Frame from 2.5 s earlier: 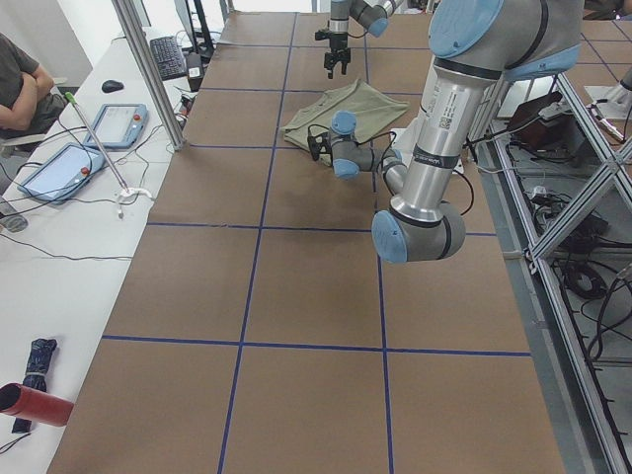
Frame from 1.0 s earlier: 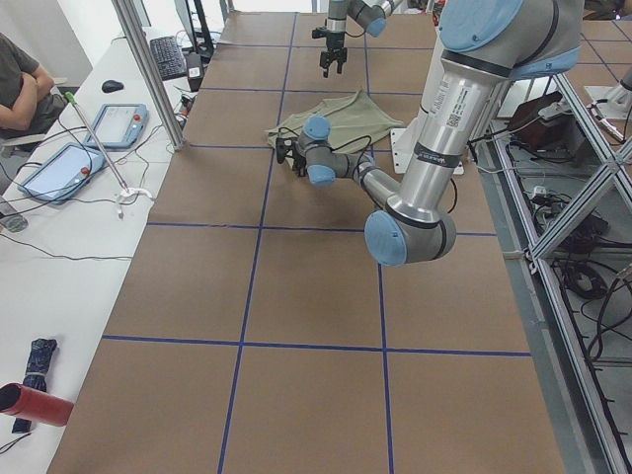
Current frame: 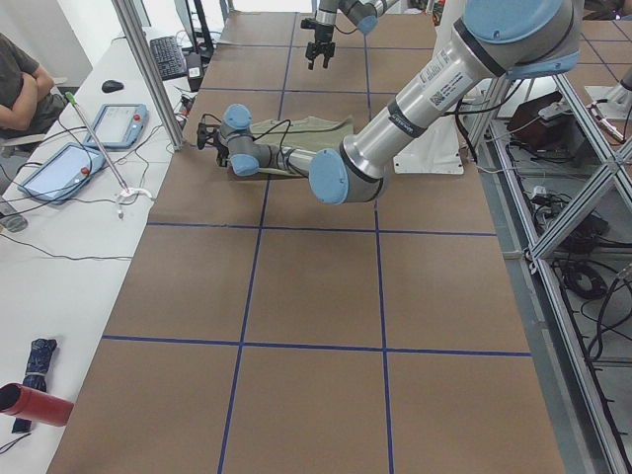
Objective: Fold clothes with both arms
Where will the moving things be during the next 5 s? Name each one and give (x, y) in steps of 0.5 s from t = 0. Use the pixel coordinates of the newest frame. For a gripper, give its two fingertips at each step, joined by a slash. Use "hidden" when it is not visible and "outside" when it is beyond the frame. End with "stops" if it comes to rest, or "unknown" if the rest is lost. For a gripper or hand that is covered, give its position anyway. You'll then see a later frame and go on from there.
robot's left gripper: (220, 160)/(220, 159) (243, 157)/(244, 146) (256, 167)/(258, 149) (258, 175)/(260, 157) (259, 177)/(260, 158) (259, 177)/(260, 158) (259, 177)/(260, 158) (259, 177)/(260, 158) (260, 170)/(261, 151) (262, 173)/(264, 154) (268, 180)/(269, 161)
robot's right gripper: (311, 71)/(324, 70) (308, 86)/(321, 83) (324, 109)/(328, 98) (334, 121)/(331, 107) (338, 127)/(333, 111) (340, 130)/(334, 115) (342, 131)/(336, 116) (339, 123)/(333, 108) (340, 104)/(333, 89) (333, 108)/(326, 94) (321, 120)/(315, 105)

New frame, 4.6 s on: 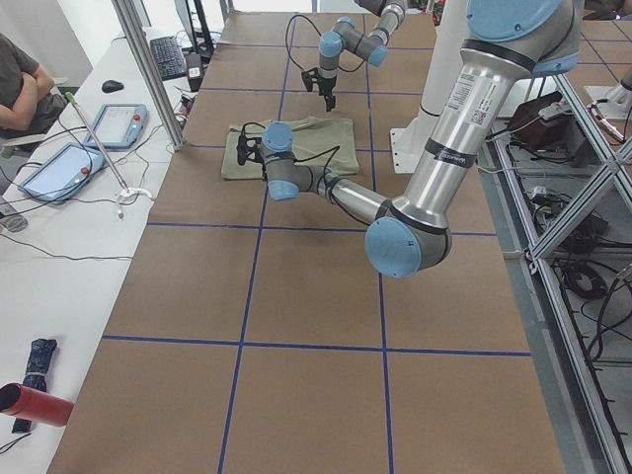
robot's right gripper: (329, 112)/(322, 97) (318, 124)/(313, 108) (312, 130)/(308, 115) (300, 118)/(296, 103) (297, 110)/(292, 96) (279, 128)/(277, 113) (269, 133)/(268, 117) (261, 116)/(259, 100) (261, 107)/(259, 93) (282, 109)/(286, 98) (320, 118)/(329, 110)

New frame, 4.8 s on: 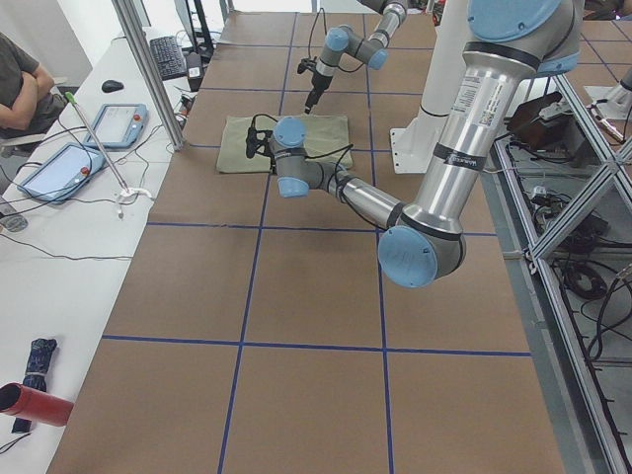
robot's left gripper: (272, 169)/(274, 148) (272, 170)/(274, 149) (273, 171)/(274, 151) (273, 172)/(275, 151) (273, 171)/(275, 150) (273, 171)/(275, 150) (273, 171)/(275, 150) (277, 167)/(277, 146) (319, 157)/(314, 137) (349, 165)/(342, 148) (350, 170)/(344, 155)
robot's right gripper: (307, 114)/(314, 105) (330, 123)/(341, 115) (332, 126)/(344, 118) (333, 127)/(344, 119) (335, 128)/(344, 121) (338, 128)/(343, 124) (337, 124)/(338, 124) (336, 120)/(337, 120) (342, 120)/(343, 119) stops

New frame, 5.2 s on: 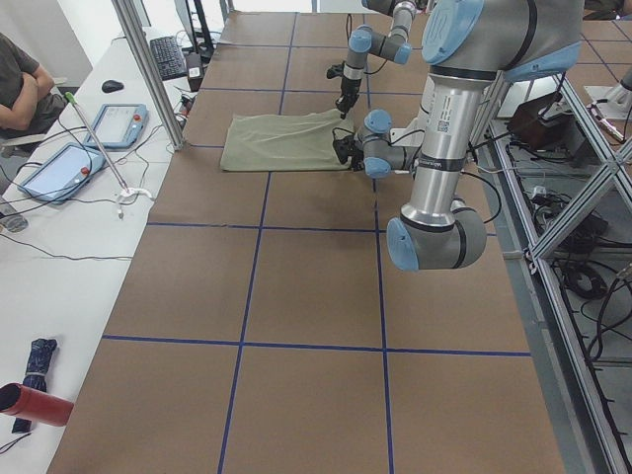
robot's left gripper: (350, 169)/(345, 157) (348, 164)/(347, 164) (348, 164)/(348, 163) (352, 167)/(347, 158) (357, 168)/(352, 160) (359, 166)/(358, 163) (357, 161)/(357, 161) (358, 159)/(358, 159) (360, 168)/(355, 157) (359, 170)/(355, 160) (357, 164)/(356, 163)

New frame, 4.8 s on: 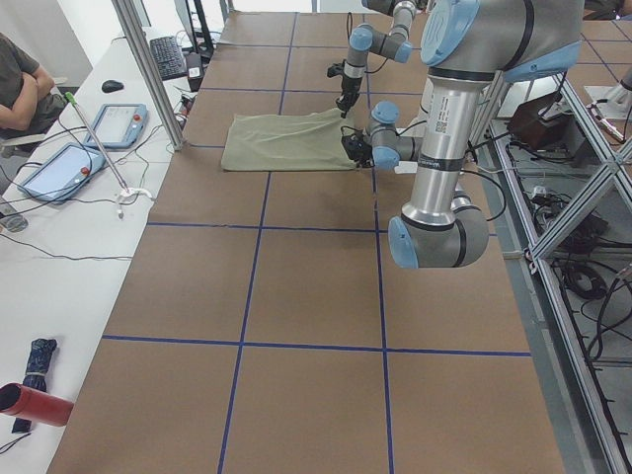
olive green shirt: (288, 141) (299, 138) (309, 136) (318, 133) (311, 133) (306, 133) (302, 132) stops
robot's left gripper: (359, 168)/(355, 161) (355, 163)/(355, 162) (359, 151)/(359, 151) (377, 128)/(377, 127) (347, 112)/(346, 112) (304, 123)/(304, 123) (288, 136)/(288, 136) (267, 147)/(267, 146) (255, 160)/(254, 147) (251, 171)/(253, 158) (247, 201)/(254, 187)
robot's right gripper: (344, 118)/(344, 118) (344, 118)/(345, 118) (350, 115)/(351, 114) (367, 92)/(368, 91) (345, 87)/(346, 87) (313, 98)/(314, 98) (296, 105)/(297, 104) (272, 111)/(278, 109) (251, 92)/(261, 85) (253, 64)/(261, 57) (267, 29)/(270, 21)

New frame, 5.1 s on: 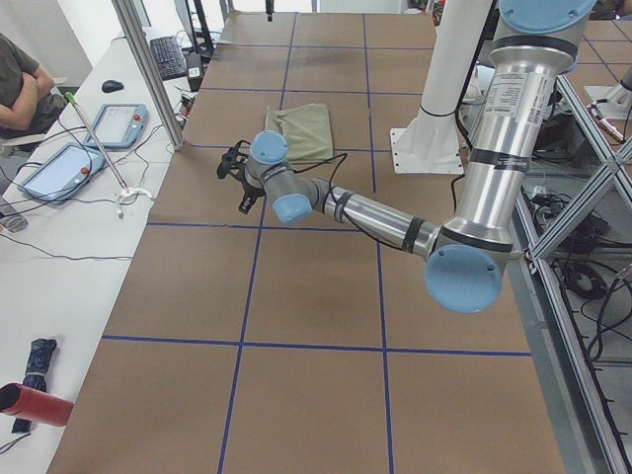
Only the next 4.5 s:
robot's left gripper: (245, 209)/(253, 194) (234, 259)/(245, 243) (232, 280)/(247, 253) (235, 305)/(250, 273) (247, 317)/(260, 284) (249, 319)/(262, 285) (263, 337)/(273, 303) stops
robot's right gripper: (270, 25)/(273, 16) (292, 11)/(293, 3) (301, 7)/outside (302, 6)/outside (304, 8)/(304, 1) stops

